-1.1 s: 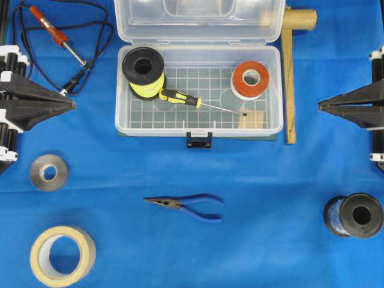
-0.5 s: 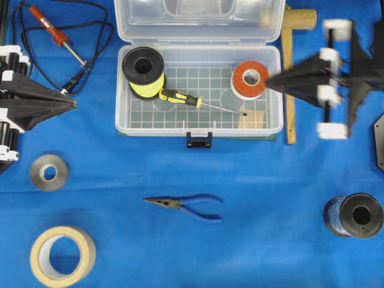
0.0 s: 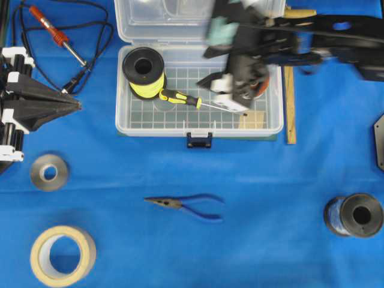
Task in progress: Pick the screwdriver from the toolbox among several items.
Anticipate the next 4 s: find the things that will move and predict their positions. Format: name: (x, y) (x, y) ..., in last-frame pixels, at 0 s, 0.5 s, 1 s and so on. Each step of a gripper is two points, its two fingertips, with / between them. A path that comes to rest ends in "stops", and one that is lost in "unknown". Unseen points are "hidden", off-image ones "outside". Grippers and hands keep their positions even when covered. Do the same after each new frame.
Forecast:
yellow and black screwdriver: (202, 103) (202, 103) (203, 100) (216, 101) (217, 166) (199, 186) stops
robot's right gripper: (197, 85)/(208, 53) (183, 108)/(193, 82) (185, 103)/(189, 91) (196, 92)/(201, 79) (193, 179)/(197, 164) (177, 192)/(181, 179) (175, 199)/(186, 166) (221, 164)/(230, 123) (326, 146)/(328, 105)

